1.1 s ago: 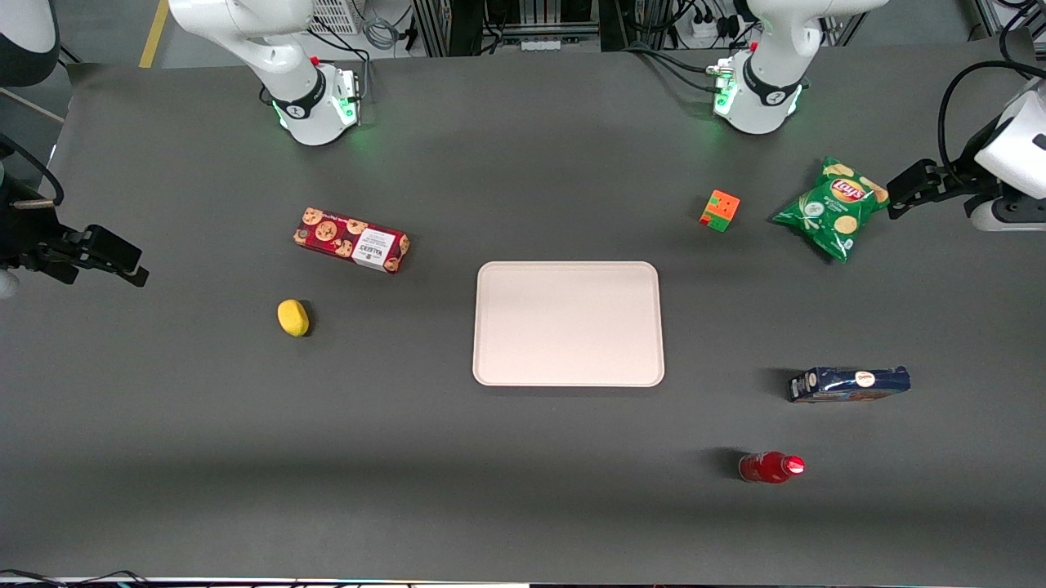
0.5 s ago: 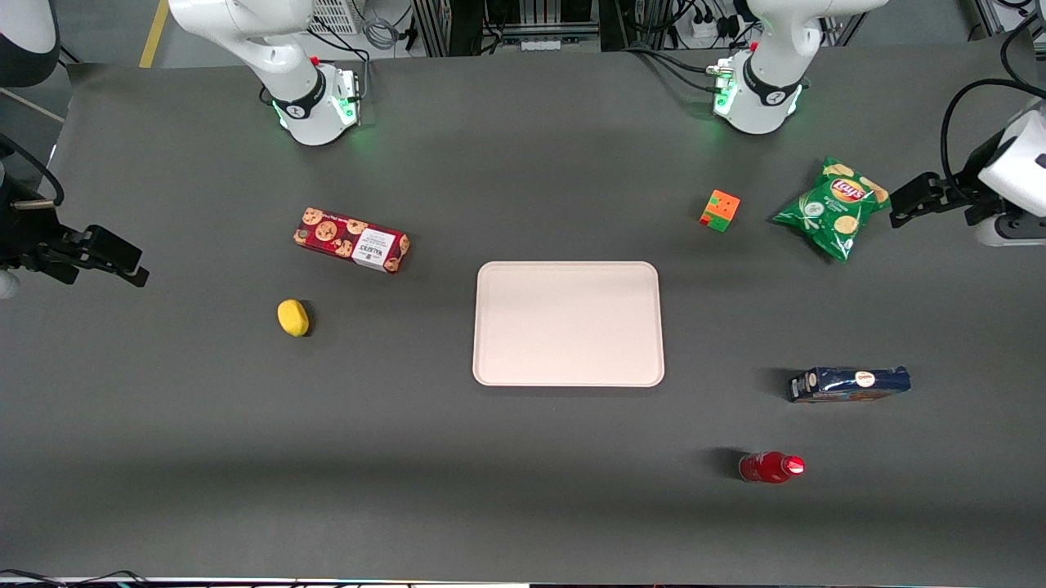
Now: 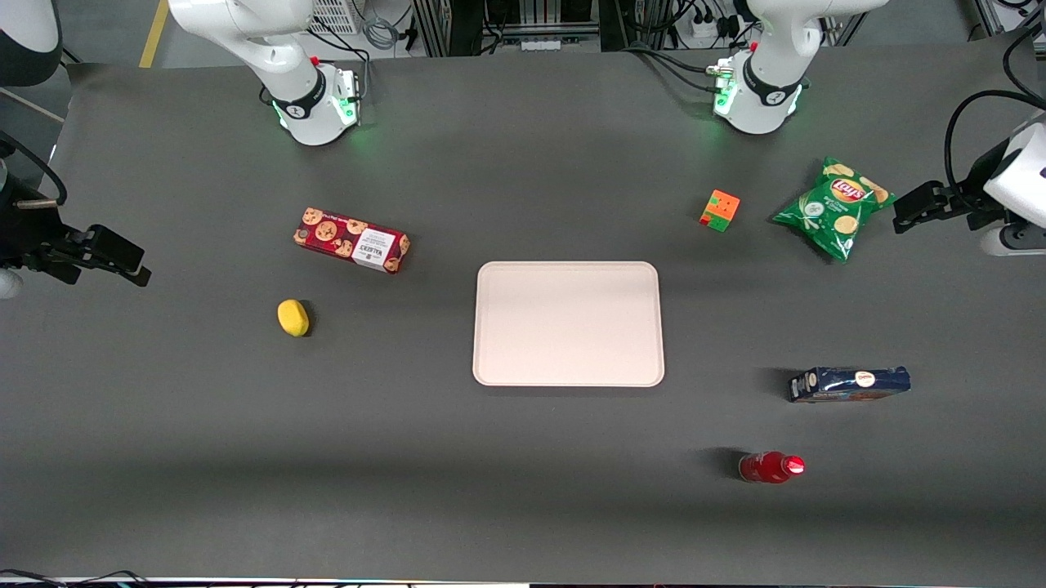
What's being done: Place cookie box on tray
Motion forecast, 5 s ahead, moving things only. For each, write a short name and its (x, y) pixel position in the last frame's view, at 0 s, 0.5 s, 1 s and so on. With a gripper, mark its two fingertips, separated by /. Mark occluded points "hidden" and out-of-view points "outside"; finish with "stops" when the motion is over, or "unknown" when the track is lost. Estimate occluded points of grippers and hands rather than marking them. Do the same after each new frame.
blue cookie box: (850, 384) (850, 384) (850, 384) (850, 384) (850, 384) (850, 384) (850, 384) (850, 384) (856, 390) (904, 343) (807, 230)
right gripper: (896, 227)/(894, 207) (907, 229)/(905, 211) (963, 237)/(953, 227) (943, 346)/(948, 286) (909, 410)/(907, 351) (873, 408)/(873, 356) (856, 403)/(855, 361) (843, 394)/(845, 366) (853, 390)/(856, 364) (899, 343)/(909, 322) (804, 229)/(820, 214)

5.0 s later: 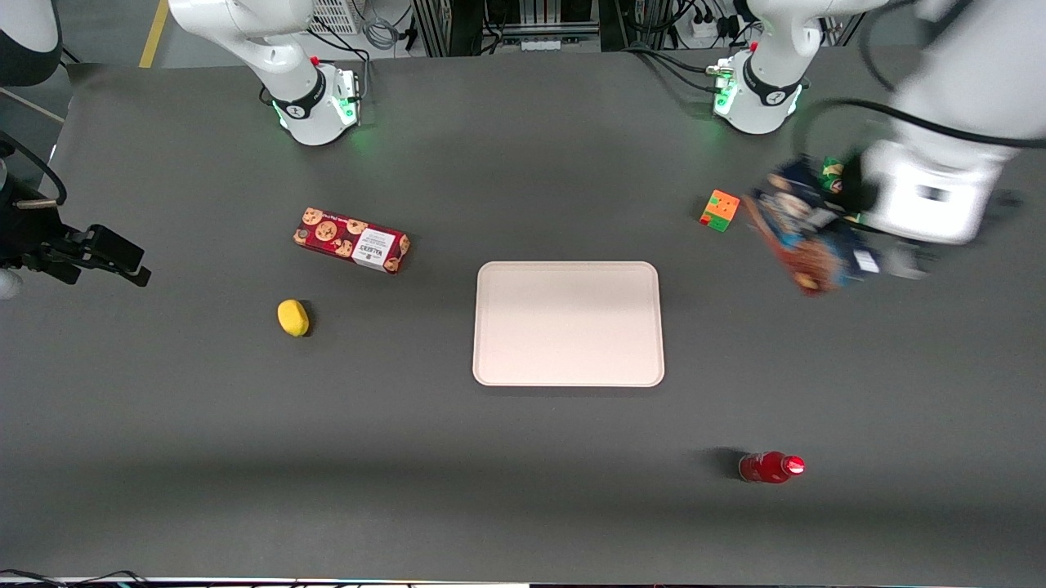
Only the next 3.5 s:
blue cookie box: (807, 230) (665, 257) (650, 294) (644, 308) stops
right gripper: (804, 229)/(820, 214) (654, 258)/(678, 255) (639, 300)/(664, 300) (633, 311)/(658, 311) (633, 315)/(661, 315) (644, 312)/(683, 315) (746, 265)/(766, 261) (856, 201)/(855, 181)

